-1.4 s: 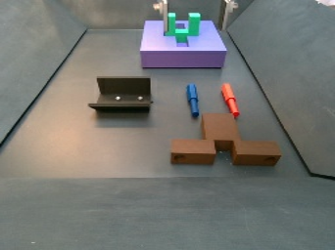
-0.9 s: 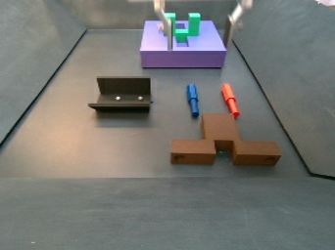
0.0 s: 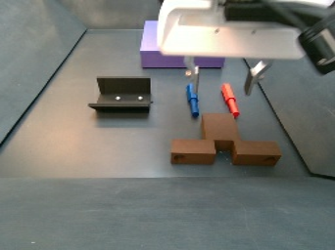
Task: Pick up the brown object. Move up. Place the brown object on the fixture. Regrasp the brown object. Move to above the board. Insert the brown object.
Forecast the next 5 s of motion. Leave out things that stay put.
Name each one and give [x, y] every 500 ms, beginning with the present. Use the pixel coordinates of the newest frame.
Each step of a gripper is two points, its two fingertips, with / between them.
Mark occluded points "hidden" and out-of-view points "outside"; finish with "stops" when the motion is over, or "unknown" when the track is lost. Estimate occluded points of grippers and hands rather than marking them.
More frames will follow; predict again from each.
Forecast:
brown T-shaped block: [224, 142] [224, 142] [224, 142] [224, 142] [224, 142] [222, 140] [221, 138] [222, 137] [221, 133] [213, 121] [203, 108]
gripper: [193, 90]/[241, 93] [185, 106]/[229, 108] [195, 115]/[238, 116] [195, 122]/[236, 123] [196, 126]/[237, 127] [205, 125]/[223, 125] [203, 121]/[221, 121] [205, 120]/[223, 121] [208, 112]/[227, 113] [207, 101]/[226, 102] [189, 93]/[209, 95]

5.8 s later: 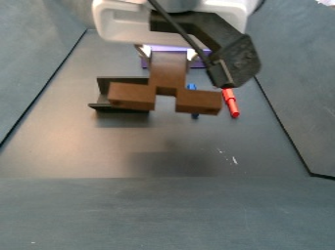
brown T-shaped block: [166, 87] [150, 68] [142, 55] [131, 64] [123, 72] [121, 77] [123, 81] [124, 86] stops
gripper: [157, 68]/[177, 70] [139, 40]/[159, 42] [131, 30]/[150, 31] [123, 39]/[142, 41] [111, 48]/[128, 49] [113, 55]/[130, 57] [116, 60]/[133, 61] [107, 56]/[144, 59] [96, 17]/[137, 21] [83, 13]/[125, 17] [85, 20]/[128, 18]

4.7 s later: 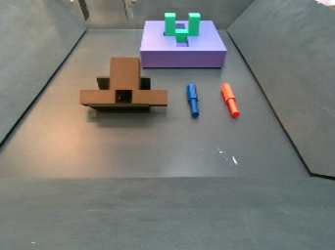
gripper: [85, 16]/[126, 17] [82, 19]/[126, 18] [74, 17]/[120, 18] [82, 30]/[126, 31] [92, 49]/[134, 49] [99, 58]/[140, 56] [104, 61]/[144, 60] [106, 66]/[145, 64] [108, 74]/[145, 73] [116, 76]/[139, 75] [121, 75]/[138, 74]

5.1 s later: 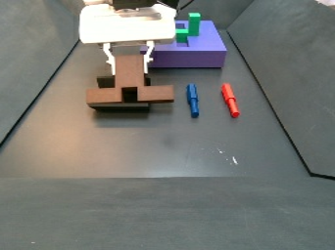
brown T-shaped block: [130, 83] [127, 81] [122, 76] [113, 17] hidden hidden hidden hidden hidden hidden hidden
gripper: [121, 75]/[138, 74] [120, 75]/[136, 75] [117, 74]/[134, 73] [105, 5]/[126, 5] outside outside outside outside outside outside outside

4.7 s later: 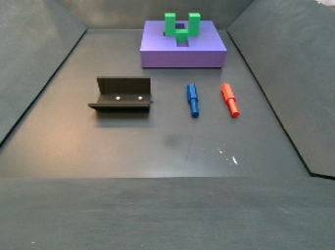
brown T-shaped block: hidden hidden hidden hidden hidden [185, 1] [182, 5] [182, 11] [182, 19] [182, 25] [182, 27]
gripper: outside outside outside outside outside outside outside outside outside/[181, 3] [181, 7]/[181, 11] [181, 8]/[181, 12]

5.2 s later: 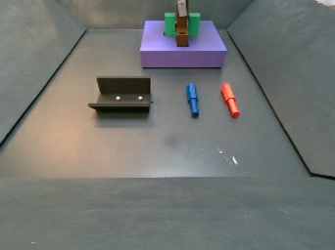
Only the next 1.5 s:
gripper: [181, 8]/[181, 12] [179, 8]/[179, 12] [178, 13]/[179, 18] [178, 16]/[178, 20]

